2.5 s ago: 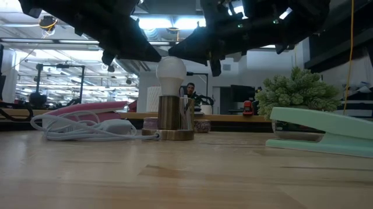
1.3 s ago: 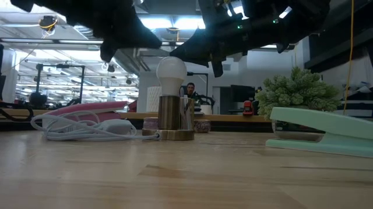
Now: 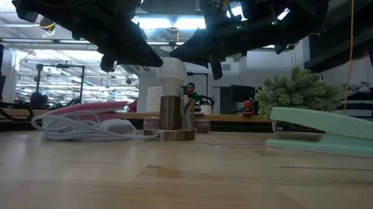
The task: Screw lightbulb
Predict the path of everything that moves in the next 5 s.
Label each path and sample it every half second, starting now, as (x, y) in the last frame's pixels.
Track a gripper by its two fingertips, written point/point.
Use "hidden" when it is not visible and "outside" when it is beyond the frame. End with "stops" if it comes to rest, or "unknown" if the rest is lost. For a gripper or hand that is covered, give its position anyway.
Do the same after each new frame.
robot's left gripper: (163, 64)/(163, 64) (161, 64)/(161, 64) (161, 63)/(161, 63) (161, 63)/(161, 63) (159, 50)/(159, 50) (156, 56)/(156, 56) (162, 65)/(162, 65) (165, 68)/(165, 68) (163, 70)/(163, 69) (162, 69)/(162, 69) (162, 67)/(162, 67)
robot's right gripper: (170, 56)/(170, 57) (169, 54)/(169, 55) (169, 55)/(170, 55) (170, 51)/(170, 52) (172, 53)/(172, 53) (175, 62)/(175, 63) (175, 63)/(175, 63) (174, 64)/(174, 64) (174, 66)/(174, 67) (178, 66)/(179, 67) (182, 64)/(182, 64)

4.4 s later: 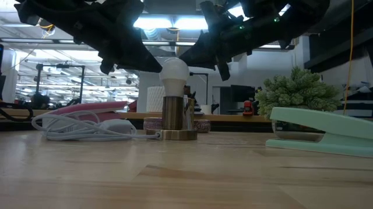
robot's left gripper: (163, 69)/(163, 69) (162, 68)/(162, 68) (161, 58)/(161, 58) (159, 52)/(159, 52) (163, 58)/(163, 58) (167, 57)/(167, 57) (167, 56)/(167, 56) (166, 59)/(166, 59) (161, 68)/(161, 68) (162, 69)/(162, 69) (163, 72)/(163, 72)
robot's right gripper: (177, 68)/(177, 68) (182, 63)/(182, 64) (183, 65)/(183, 66) (183, 63)/(184, 63) (183, 61)/(183, 62) (183, 61)/(183, 62) (183, 61)/(183, 61) (185, 66)/(185, 67) (182, 59)/(182, 59) (178, 65)/(178, 65) (177, 71)/(178, 71)

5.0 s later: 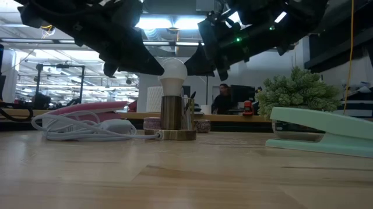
robot's left gripper: (163, 72)/(163, 72) (163, 74)/(163, 74) (159, 79)/(159, 79) (157, 77)/(157, 77) (151, 43)/(151, 43) (164, 44)/(164, 44) (165, 51)/(165, 51) (163, 59)/(163, 59) (161, 64)/(161, 64) (160, 65)/(160, 65) (157, 69)/(157, 69)
robot's right gripper: (177, 71)/(178, 71) (180, 75)/(180, 76) (185, 82)/(185, 82) (189, 84)/(189, 85) (191, 65)/(191, 65) (186, 60)/(186, 60) (180, 64)/(180, 64) (178, 64)/(178, 64) (180, 63)/(180, 63) (180, 62)/(181, 63) (182, 57)/(183, 58)

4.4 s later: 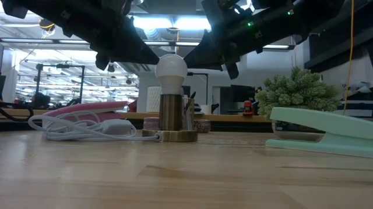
white lightbulb: (171, 73) (169, 71) (167, 70) stops
brass lamp base: (170, 121) (167, 121) stops
white power cord with switch: (89, 128) (87, 128) (84, 128) (82, 128) (82, 128) (82, 128) (83, 128) (81, 128) stops
robot's left gripper: (160, 64)/(160, 64) (157, 70)/(157, 70) (154, 41)/(154, 41) (142, 7)/(142, 6) (151, 55)/(151, 55) (155, 56)/(155, 56) (155, 57)/(155, 57) (152, 62)/(152, 62) (151, 64)/(151, 64) (150, 62)/(150, 62) (145, 31)/(145, 31)
robot's right gripper: (180, 63)/(180, 63) (181, 57)/(181, 58) (179, 44)/(180, 45) (184, 41)/(185, 42) (182, 59)/(182, 59) (180, 58)/(181, 58) (177, 62)/(177, 63) (177, 59)/(177, 59) (177, 56)/(177, 57) (175, 42)/(175, 43) (182, 43)/(183, 44)

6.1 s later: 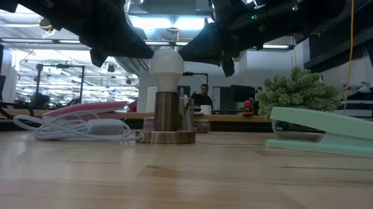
white lightbulb: (167, 69) (158, 66) (154, 64) (153, 63) (153, 63) (153, 65) (156, 67) (159, 70) stops
brass lamp base: (167, 121) (157, 120) (152, 120) (152, 120) (152, 120) (152, 120) (155, 120) stops
white power cord with switch: (79, 128) (73, 128) stops
robot's left gripper: (154, 57)/(154, 57) (154, 61)/(154, 61) (156, 57)/(156, 57) (138, 9)/(138, 9) (140, 45)/(140, 45) (140, 55)/(140, 55) (141, 58)/(141, 58) (141, 64)/(141, 64) (138, 40)/(138, 40) (143, 54)/(143, 54) (147, 64)/(147, 64)
robot's right gripper: (176, 55)/(177, 55) (176, 53)/(177, 54) (177, 45)/(177, 45) (176, 42)/(176, 43) (172, 50)/(172, 51) (167, 51)/(167, 52) (166, 50)/(166, 51) (165, 48)/(165, 49) (167, 26)/(167, 27) (172, 60)/(172, 60) (169, 60)/(170, 61)

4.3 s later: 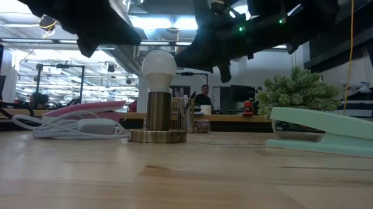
white lightbulb: (159, 70) (158, 70) (157, 70) (153, 66) (147, 65) stops
brass lamp base: (158, 121) (157, 121) (157, 121) (151, 120) (145, 120) (144, 120) (144, 120) (144, 120) (145, 120) stops
white power cord with switch: (73, 128) (73, 128) (72, 128) (70, 127) (63, 127) (62, 127) (62, 127) (62, 127) (63, 127) stops
robot's left gripper: (139, 40)/(139, 40) (147, 61)/(147, 61) (144, 68)/(144, 68) (141, 72)/(141, 72) (141, 69)/(141, 69) (139, 44)/(139, 44) (135, 52)/(135, 52) (139, 66)/(139, 66) (139, 60)/(139, 60) (139, 60)/(139, 60) (133, 63)/(133, 62)
robot's right gripper: (172, 60)/(173, 61) (170, 61)/(170, 61) (169, 59)/(169, 60) (168, 56)/(168, 56) (166, 47)/(166, 48) (157, 3)/(157, 5) (149, 37)/(150, 38) (152, 49)/(153, 50) (156, 55)/(157, 56) (160, 59)/(160, 60) (163, 61)/(164, 62)

